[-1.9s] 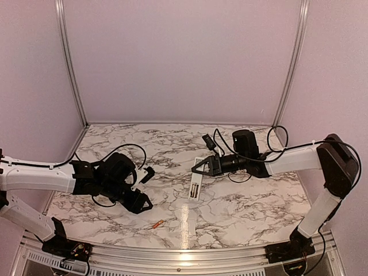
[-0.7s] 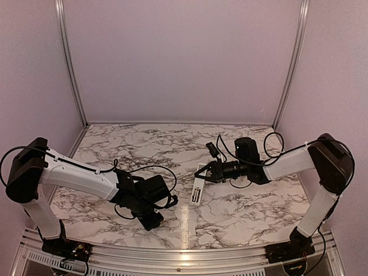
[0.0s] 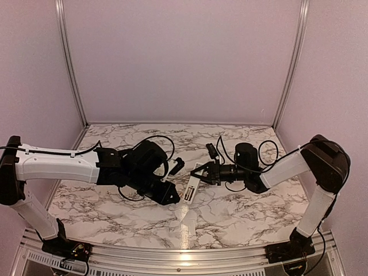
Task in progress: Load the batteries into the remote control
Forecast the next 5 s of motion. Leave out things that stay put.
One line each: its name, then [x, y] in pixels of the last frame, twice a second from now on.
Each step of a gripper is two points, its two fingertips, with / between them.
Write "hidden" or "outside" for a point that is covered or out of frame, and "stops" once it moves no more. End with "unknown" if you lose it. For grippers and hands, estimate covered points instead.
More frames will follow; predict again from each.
orange battery: [179, 197] [183, 193] [184, 194] [182, 199] [182, 199] [183, 198] [183, 198] [183, 198] [183, 199] [184, 200] [168, 226]
robot's left gripper: [177, 199]/[178, 200] [180, 197]/[182, 197] [182, 198]/[184, 198] [180, 196]/[185, 198] [177, 188]/[184, 191] [161, 189]/[172, 194] [163, 190]/[175, 201] [169, 193]/[180, 206] [171, 194]/[181, 205] [172, 194]/[182, 205] [171, 186]/[185, 194]
robot's right gripper: [191, 173]/[192, 175] [187, 174]/[188, 176] [186, 175]/[187, 177] [186, 175]/[186, 177] [185, 175]/[186, 177] [186, 175]/[186, 177] [186, 173]/[186, 176] [185, 174]/[185, 176] stops

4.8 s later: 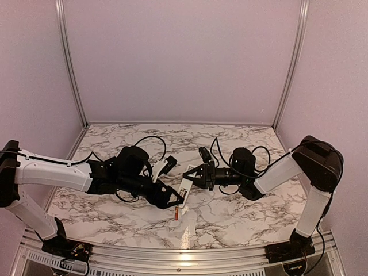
white remote control: [186, 186] [198, 177] [203, 176] stops
orange battery: [177, 213] [158, 242] [151, 250] [152, 251] [153, 252] [153, 252] hidden hidden hidden hidden hidden
robot's left gripper: [171, 192]/[183, 201] [158, 184]/[172, 193] [143, 234]/[151, 244] [142, 241]/[149, 249] [148, 236]/[155, 245] [153, 247]/[156, 255] [155, 249]/[156, 254] [155, 250]/[157, 254] [147, 232]/[148, 234] [152, 216]/[154, 218] [156, 204]/[162, 207]
robot's right gripper: [183, 175]/[184, 178] [193, 169]/[194, 172] [203, 166]/[204, 167] stops

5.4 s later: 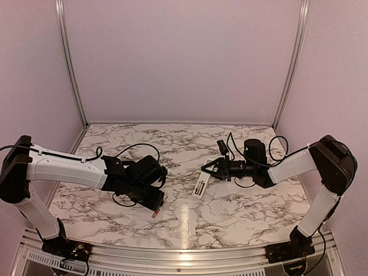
white remote control: [204, 178] [200, 176] [190, 173] [189, 173] [189, 173] [189, 173] [190, 173] [191, 173] [193, 174] [194, 176] [195, 177]
orange battery: [156, 213] [156, 213] hidden [154, 209] [154, 208] [154, 208] [154, 208] [156, 205] [158, 204] [159, 204] hidden
robot's left gripper: [152, 199]/[162, 204] [144, 210]/[155, 216] [141, 210]/[154, 216] [137, 206]/[149, 212] [133, 200]/[145, 207] [131, 202]/[143, 208] [137, 206]/[149, 212] [140, 198]/[152, 203] [146, 194]/[157, 200] [146, 194]/[154, 198] [150, 200]/[158, 203]
robot's right gripper: [202, 168]/[204, 170] [199, 166]/[200, 167] [188, 163]/[189, 164] [188, 163]/[189, 165] [188, 163]/[189, 164] [189, 163]/[190, 164] [189, 163]/[190, 165] [191, 163]/[192, 165] [192, 163]/[193, 165] [193, 166]/[194, 168] [194, 167]/[195, 169]

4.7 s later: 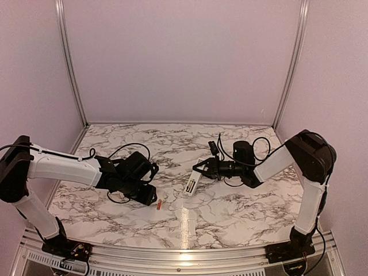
white remote control: [195, 177] [195, 177] [195, 177] [189, 180] [186, 181] [186, 182] [186, 184] [186, 184] [185, 183] [185, 182] [182, 186]
orange battery: [159, 204] hidden hidden [177, 184] [180, 188] [181, 189] [181, 191] hidden [178, 193] [178, 193] [177, 196]
robot's left gripper: [148, 196]/[156, 199] [154, 203]/[161, 206] [159, 205]/[161, 206] [174, 188]/[175, 189] [178, 192]/[179, 192] [178, 193]/[180, 194] [178, 194]/[180, 194] [176, 193]/[182, 195] [168, 177]/[177, 181] [162, 188]/[165, 194] [166, 197]/[167, 203]
robot's right gripper: [194, 167]/[195, 169] [194, 167]/[195, 168] [195, 167]/[196, 169] [188, 170]/[188, 172] [185, 172]/[186, 173] [185, 172]/[186, 174] [185, 174]/[186, 176] [185, 174]/[185, 176] [184, 173]/[185, 175] [184, 173]/[184, 175] [180, 176]/[180, 179]

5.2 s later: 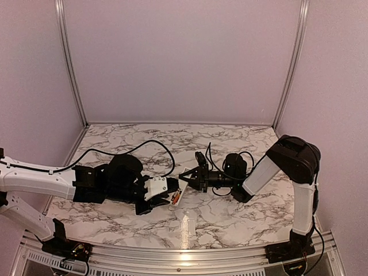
robot's left gripper: [168, 197]/[169, 203] [169, 201]/[169, 206] [170, 200]/[170, 206] [171, 199]/[172, 203] [171, 197]/[173, 203] [160, 171]/[172, 195] [159, 185]/[171, 194] [166, 193]/[175, 197] [168, 195]/[175, 199] stops

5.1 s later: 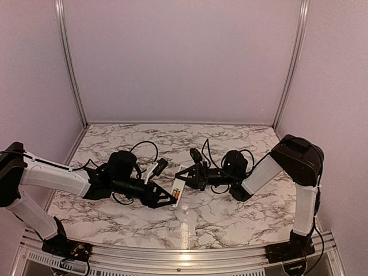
white remote control: [179, 186] [179, 186] [179, 186] [178, 185] [178, 185] [179, 186] [179, 184] [179, 184] [183, 183] [195, 180] [197, 182]
orange battery: [177, 195] [177, 195] [176, 196] [176, 196] [176, 197] [177, 197] [176, 196] [175, 196] [180, 194] [192, 191] [193, 193]
robot's left gripper: [169, 196]/[175, 201] [172, 197]/[176, 200] [173, 195]/[178, 197] [172, 194]/[177, 196] [170, 193]/[177, 196] [172, 195]/[179, 196] [168, 193]/[175, 194] [168, 193]/[173, 195] [163, 189]/[173, 192] [161, 178]/[174, 184] [185, 179]/[201, 188]
robot's right gripper: [176, 175]/[176, 178] [176, 175]/[176, 177] [176, 175]/[176, 177] [176, 175]/[176, 176] [176, 174]/[176, 176] [177, 176]/[177, 178] [176, 174]/[176, 175] [176, 174]/[176, 175] [179, 172]/[179, 173] [194, 170]/[194, 172] [195, 172]/[196, 173]

